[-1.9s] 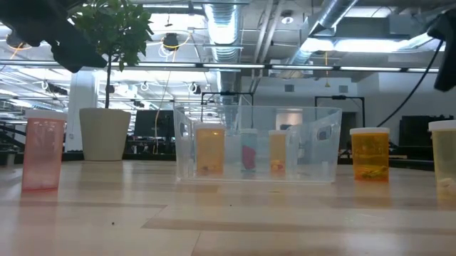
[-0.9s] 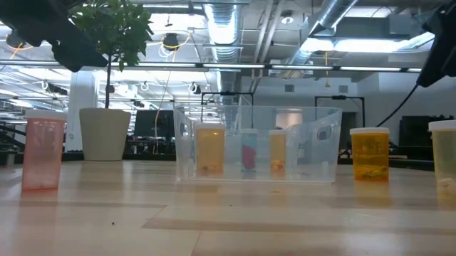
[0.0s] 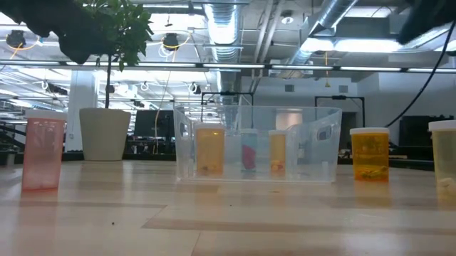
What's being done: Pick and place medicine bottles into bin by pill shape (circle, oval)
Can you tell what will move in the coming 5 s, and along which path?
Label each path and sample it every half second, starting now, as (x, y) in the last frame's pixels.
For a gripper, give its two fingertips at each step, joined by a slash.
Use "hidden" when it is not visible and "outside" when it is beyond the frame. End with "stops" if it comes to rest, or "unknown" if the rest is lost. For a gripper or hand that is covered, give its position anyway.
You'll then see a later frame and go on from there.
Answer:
pale yellow pill bottle: (450, 158) (450, 158) (450, 158) (450, 158) (448, 158) (444, 158) (424, 150) (341, 108) (274, 84) (266, 129) (264, 148)
robot's right gripper: (433, 25)/(400, 40) (439, 35)/(405, 59) outside/(426, 114) outside/(418, 123) outside/(423, 136) outside/(428, 136) (439, 110)/(418, 115) (322, 28)/(319, 33) (267, 79)/(267, 80) (258, 128)/(259, 128) (257, 140)/(258, 139)

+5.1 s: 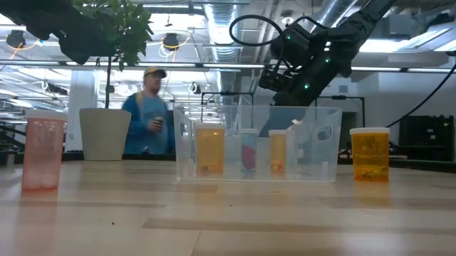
wide amber pill bottle: (370, 154) (370, 154) (370, 154) (370, 154) (370, 154) (370, 154) (370, 154) (368, 154) (364, 154) (370, 139) (346, 79)
robot's right gripper: (257, 140)/(258, 139) (259, 142)/(260, 141) (260, 144)/(262, 142) (262, 115)/(264, 116) (342, 52)/(337, 63) (394, 86)/(375, 100) (388, 142)/(367, 140) (371, 138)/(354, 139) (367, 138)/(356, 139) (374, 128)/(362, 128) (353, 36)/(344, 49)

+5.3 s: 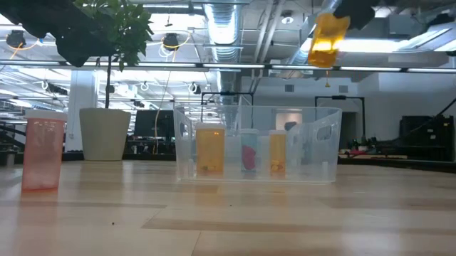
wide amber pill bottle: (328, 38) (298, 75) (281, 92) (282, 122) (282, 126) (281, 131) (281, 137) (283, 140) (283, 140) (284, 143) (286, 146)
robot's right gripper: (335, 16)/(325, 31) (303, 55)/(295, 63) (285, 76)/(278, 80) (283, 103)/(277, 105) (280, 112)/(275, 113) (283, 117)/(277, 118) (284, 123)/(278, 124) (284, 124)/(279, 125) (284, 124)/(279, 125) (284, 123)/(279, 125) (288, 133)/(283, 133)

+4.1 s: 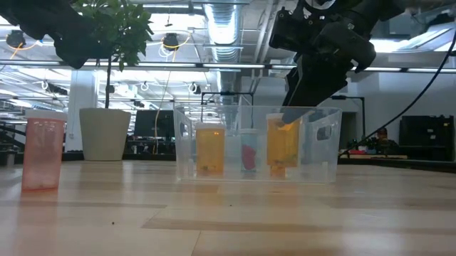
wide amber pill bottle: (283, 140) (284, 143) (286, 147) (288, 148) (289, 149) (290, 149) (291, 149) stops
robot's right gripper: (284, 124)/(279, 125) (284, 123)/(278, 125) (288, 133)/(283, 133) (292, 133)/(285, 134) (292, 133)/(285, 134) (294, 133)/(286, 135) (295, 133)/(287, 135) (298, 135)/(287, 137) (293, 119)/(282, 124) (255, 46)/(245, 61) (169, 7)/(170, 29)

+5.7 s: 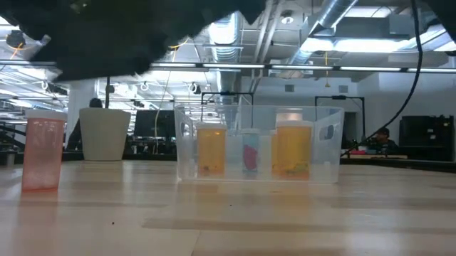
pink pill bottle: (43, 151) (43, 151) (43, 151) (43, 151) (43, 151) (43, 151) (43, 151) (43, 151) (43, 151) (44, 150) (133, 47)
robot's right gripper: (29, 57)/(55, 77) (10, 67)/(42, 88) (18, 76)/(47, 95) (19, 76)/(48, 96) (9, 77)/(42, 102) (24, 83)/(50, 104) (2, 96)/(34, 117) (13, 89)/(42, 109) (19, 106)/(41, 119) (35, 120)/(44, 125) (126, 17)/(123, 31)

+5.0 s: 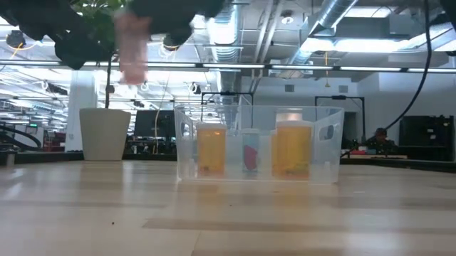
pink pill bottle: (133, 47) (257, 55) (247, 91) (236, 128) (234, 148) stops
robot's left gripper: (110, 57)/(91, 33) (110, 57)/(91, 33) (113, 56)/(97, 34) (111, 60)/(95, 38) (112, 60)/(95, 38) (112, 60)/(95, 38) (111, 60)/(95, 38) (112, 60)/(95, 38) (119, 39)/(105, 15) (105, 22)/outside (97, 57)/(84, 32)
robot's right gripper: (126, 17)/(123, 31) (256, 29)/(253, 37) (243, 86)/(244, 90) (229, 118)/(230, 120) (227, 132)/(228, 134) (231, 137)/(233, 139) (231, 137)/(233, 140) (234, 139)/(237, 142) (255, 79)/(255, 86) (342, 13)/(334, 26) (367, 40)/(358, 55)

